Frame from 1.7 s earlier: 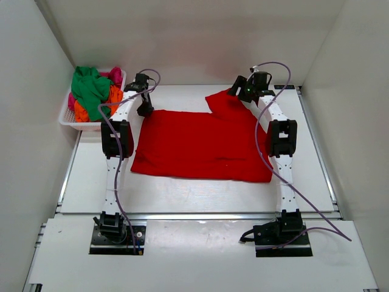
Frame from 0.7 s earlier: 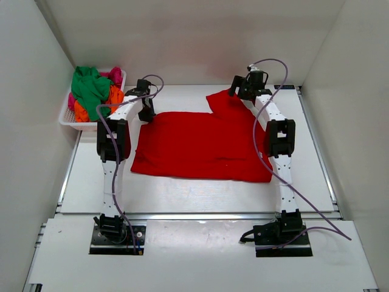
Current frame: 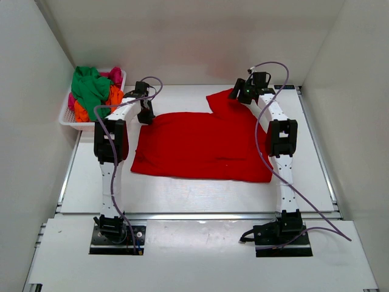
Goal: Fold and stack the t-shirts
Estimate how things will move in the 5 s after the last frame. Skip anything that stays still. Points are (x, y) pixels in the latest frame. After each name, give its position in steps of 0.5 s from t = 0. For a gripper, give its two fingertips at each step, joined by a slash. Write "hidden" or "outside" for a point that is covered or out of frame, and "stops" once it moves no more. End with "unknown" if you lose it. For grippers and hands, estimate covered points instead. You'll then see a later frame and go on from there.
red t-shirt: (206, 143) (207, 143) (208, 145) (206, 150) (204, 155) (204, 157) (204, 157) (204, 159) stops
robot's left gripper: (150, 123)/(150, 123) (150, 123)/(150, 123) (147, 126)/(147, 126) (144, 130)/(144, 130) (140, 137)/(140, 137) (141, 139)/(141, 139) (141, 144)/(141, 144) (138, 147)/(139, 147) (129, 151)/(139, 146) (135, 133)/(147, 129) (153, 148)/(163, 148)
robot's right gripper: (229, 97)/(236, 99) (234, 97)/(234, 97) (239, 99)/(239, 99) (246, 107)/(246, 107) (252, 125)/(252, 125) (257, 137)/(257, 137) (255, 146)/(255, 146) (255, 157)/(255, 157) (255, 162)/(255, 162) (255, 167)/(265, 167) (238, 162)/(247, 162)

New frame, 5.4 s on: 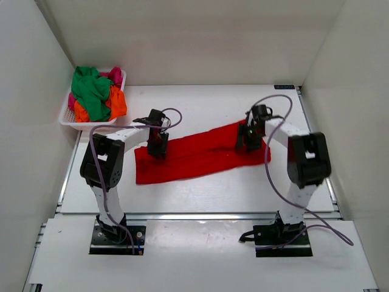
red t-shirt: (204, 155) (197, 153) (195, 152) (195, 152) (197, 151) (203, 149) (200, 143) (197, 140) stops
robot's left gripper: (158, 158)/(165, 158) (177, 181)/(183, 182) (182, 119)/(189, 118) (192, 124)/(199, 125) (198, 117)/(204, 118) (193, 115)/(199, 114) (179, 111)/(186, 109) (176, 140)/(183, 140) (177, 176)/(183, 176) (178, 179)/(186, 180) (181, 184)/(183, 184)
robot's right gripper: (236, 148)/(245, 149) (212, 119)/(221, 117) (226, 116)/(230, 115) (194, 192)/(194, 192) (201, 192)/(201, 192) (221, 186)/(221, 186) (230, 187)/(232, 186) (213, 180)/(215, 179) (210, 184)/(213, 183) (208, 181)/(210, 180) (211, 183)/(214, 182)

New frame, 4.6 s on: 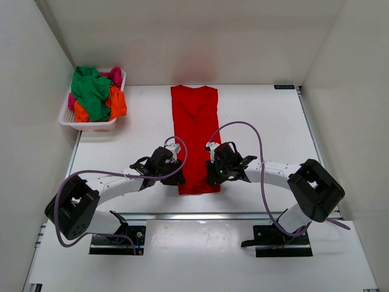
robot's left gripper: (178, 180)/(185, 181) (183, 182)/(185, 182) (185, 180)/(190, 180) (188, 181)/(189, 181) (194, 175)/(194, 175) (199, 172)/(199, 172) (201, 186)/(204, 187) (202, 181)/(209, 183) (206, 177)/(212, 178) (182, 182)/(189, 182) (177, 196)/(184, 196)
robot's right gripper: (208, 181)/(210, 180) (214, 184)/(216, 183) (210, 181)/(212, 180) (202, 186)/(203, 185) (200, 191)/(202, 191) (209, 189)/(211, 189) (213, 181)/(216, 180) (210, 182)/(214, 181) (209, 183)/(212, 182) (218, 182)/(224, 181) (199, 184)/(204, 182)

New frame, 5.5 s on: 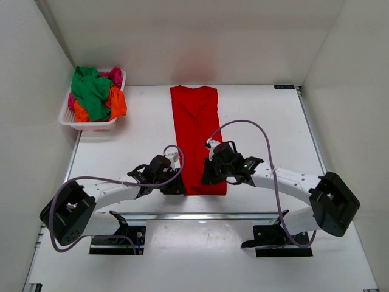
red t-shirt: (199, 139) (199, 140) (199, 141) (199, 143) (198, 146) (196, 147) (196, 134) (196, 132) stops
robot's left gripper: (180, 192)/(187, 192) (183, 191)/(187, 191) (183, 191)/(184, 191) (182, 191)/(182, 191) (179, 200)/(180, 200) (176, 191)/(177, 191) (176, 146)/(177, 146) (175, 138)/(176, 138) (174, 132)/(176, 131) (165, 117)/(174, 113) (167, 164)/(176, 163)
robot's right gripper: (202, 181)/(202, 181) (216, 191)/(216, 191) (216, 194)/(217, 193) (220, 191)/(226, 190) (222, 203)/(222, 203) (221, 191)/(221, 191) (223, 145)/(223, 145) (216, 129)/(216, 129) (215, 126)/(215, 126) (216, 123)/(226, 121) (216, 161)/(223, 160)

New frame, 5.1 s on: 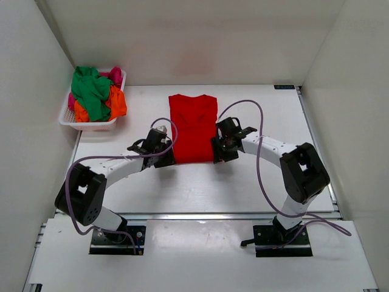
red t-shirt: (196, 130) (196, 130) (195, 130) (196, 143) (198, 163) (199, 146) (197, 140) (200, 136) (198, 129) (198, 129) (205, 129)
robot's left gripper: (167, 163)/(176, 162) (169, 157)/(177, 155) (175, 162)/(182, 161) (174, 177)/(174, 177) (171, 191)/(171, 191) (173, 149)/(173, 149) (171, 125)/(171, 125) (178, 120)/(179, 120) (160, 113)/(169, 108) (175, 127)/(183, 124) (178, 133)/(185, 131)
robot's right gripper: (215, 161)/(223, 160) (216, 151)/(223, 151) (213, 159)/(218, 158) (216, 175)/(216, 175) (220, 198)/(220, 198) (225, 148)/(225, 148) (219, 123)/(219, 123) (222, 121)/(222, 121) (226, 114)/(234, 114) (214, 122)/(227, 121) (216, 130)/(219, 130)

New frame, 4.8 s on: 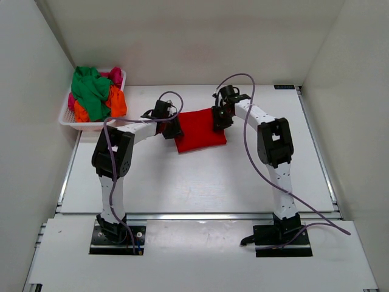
red t-shirt: (199, 130) (212, 127) (221, 125) (233, 123) (251, 117) (268, 114) (280, 112) (280, 112) (282, 110) (284, 106) (285, 104)
robot's left gripper: (176, 136)/(183, 134) (188, 129)/(195, 127) (200, 129)/(208, 127) (201, 130)/(210, 128) (186, 124)/(195, 121) (182, 127)/(191, 124) (178, 133)/(187, 130) (177, 136)/(185, 133) (173, 141)/(182, 137) stops
robot's right gripper: (215, 129)/(217, 129) (226, 126)/(233, 125) (227, 121)/(236, 119) (221, 125)/(230, 124) (249, 118)/(259, 118) (266, 115)/(276, 115) (279, 107)/(288, 108) (280, 98)/(289, 98) (277, 123)/(278, 123) (274, 117)/(277, 117) (274, 114)/(276, 114)

